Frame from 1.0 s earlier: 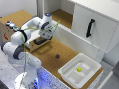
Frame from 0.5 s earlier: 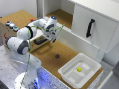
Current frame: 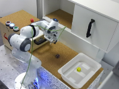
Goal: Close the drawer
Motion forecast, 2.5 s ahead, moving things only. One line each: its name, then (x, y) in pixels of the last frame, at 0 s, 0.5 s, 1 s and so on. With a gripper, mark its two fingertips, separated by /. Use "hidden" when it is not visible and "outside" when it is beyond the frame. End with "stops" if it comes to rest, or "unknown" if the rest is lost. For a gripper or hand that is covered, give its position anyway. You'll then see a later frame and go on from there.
wooden drawer with black handle: (34, 38) (34, 38) (32, 36) (29, 33) (26, 31) (25, 30)
gripper: (52, 41)/(49, 39) (49, 39)/(48, 39) (46, 37)/(46, 37) (42, 35)/(42, 35) (37, 31)/(37, 31) (39, 30)/(39, 30)

